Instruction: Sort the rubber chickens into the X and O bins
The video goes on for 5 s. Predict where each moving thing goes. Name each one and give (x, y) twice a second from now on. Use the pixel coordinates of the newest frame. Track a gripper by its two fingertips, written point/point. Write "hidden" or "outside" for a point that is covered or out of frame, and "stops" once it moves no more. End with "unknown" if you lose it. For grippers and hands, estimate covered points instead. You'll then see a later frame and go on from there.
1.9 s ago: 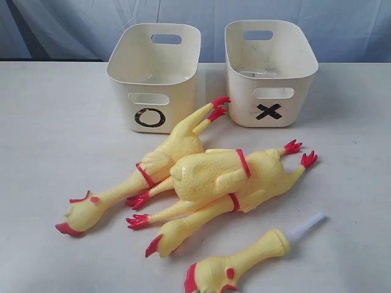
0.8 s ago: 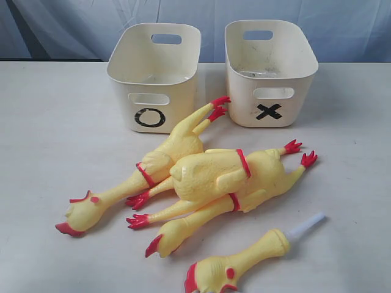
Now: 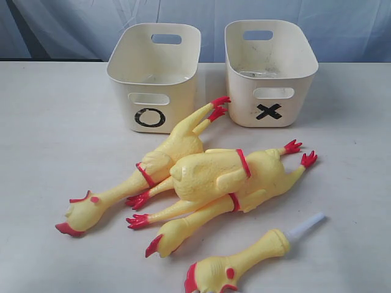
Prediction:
headless rubber chicken body: (200, 181) (200, 181) (200, 181) (200, 181) (200, 181) (200, 181) (200, 181) (200, 181) (198, 178) (194, 174) (207, 141)
right gripper: outside outside outside outside outside (236, 157)/(233, 148) (230, 161)/(230, 148) (223, 166)/(226, 148) (218, 165)/(224, 145) (215, 161)/(223, 140) (231, 131)/(236, 112)

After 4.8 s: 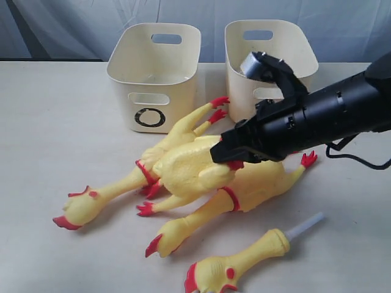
headless rubber chicken body: (192, 172) (229, 96) (266, 21) (270, 14) (263, 30) (271, 46) (287, 62) (270, 83) stops
whole yellow rubber chicken: (149, 166) (152, 157) (155, 148) stops
right gripper: (214, 159)/(222, 137) (258, 88)/(258, 75) (302, 18)/(295, 12) (271, 10)/(275, 3) (240, 27)/(264, 11) outside outside (265, 20)/(263, 5) (301, 111)/(293, 97) (304, 198)/(289, 175) (287, 247)/(270, 215)

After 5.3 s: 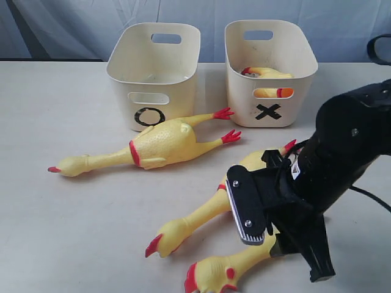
rubber chicken head with white tube: (243, 260) (243, 260) (219, 190) (210, 109) (246, 30) (258, 14) (263, 28) (261, 39) (251, 45) (239, 51) (235, 54)
right gripper: (276, 253)/(261, 223) (261, 272)/(246, 245) (230, 202)/(225, 178) (206, 118)/(214, 97) (222, 29)/(235, 13) (256, 9)/(255, 2) (243, 15)/(263, 7) (234, 16)/(258, 9) outside outside outside

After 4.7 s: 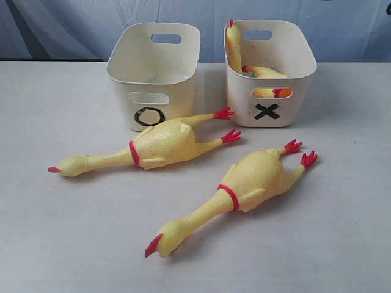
whole yellow rubber chicken: (155, 146) (155, 146) (155, 146) (155, 146) (155, 146) (155, 146) (155, 147) (155, 146) (152, 122) (147, 86) (116, 43)
cream bin marked O: (155, 76) (155, 76) (155, 76) (155, 76) (155, 76) (155, 76) (155, 76) (154, 75) (147, 67) (143, 62) (143, 62)
left gripper: outside (29, 84)/(17, 70) (56, 108)/(45, 87) (98, 142)/(86, 112) (114, 152)/(105, 123) (115, 166)/(108, 139) (115, 173)/(110, 150) (117, 167)/(112, 153) (116, 145)/(109, 133) (114, 117)/(104, 104) (95, 73)/(85, 61)
right gripper: outside (288, 47)/(286, 30) (286, 40)/(285, 24) (284, 28)/(284, 13) (290, 14)/(290, 2) (300, 1)/(303, 0) (304, 0)/(307, 0) (302, 0)/(305, 0) (298, 0)/(301, 0) (296, 1)/(299, 0) (293, 1)/(295, 0)

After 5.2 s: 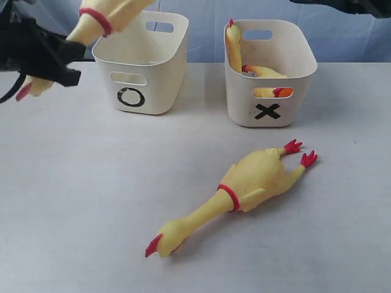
whole yellow rubber chicken: (97, 23) (93, 13) (89, 10) (84, 6) (76, 5) (74, 3) (93, 9) (106, 18) (109, 23) (118, 43) (120, 56)
left gripper: (84, 51)/(73, 38) (120, 7)/(104, 1) outside (104, 2)/(92, 0) (110, 2)/(92, 0) (106, 2)/(89, 0) (98, 15)/(98, 2) (95, 31)/(107, 7) (100, 36)/(111, 11) (98, 34)/(114, 24) (93, 23)/(113, 24)

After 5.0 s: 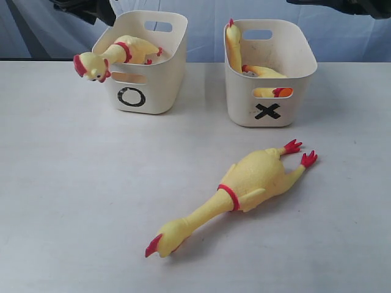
whole yellow rubber chicken: (240, 192) (240, 192) (240, 192) (240, 192) (240, 192) (240, 192) (246, 198) (224, 205) (209, 164) (116, 58) (58, 9)
left gripper: (93, 23)/(113, 24) (75, 11)/(96, 14) (108, 103)/(132, 99) (180, 189)/(195, 170) (204, 224)/(215, 198) (206, 237)/(216, 211) (205, 242)/(204, 217) (176, 240)/(173, 211) (145, 209)/(144, 176) (111, 83)/(101, 60) outside
right gripper: (287, 2)/(288, 0) (287, 2)/(288, 0) outside (294, 5)/(294, 0) (296, 7)/(295, 0) stops

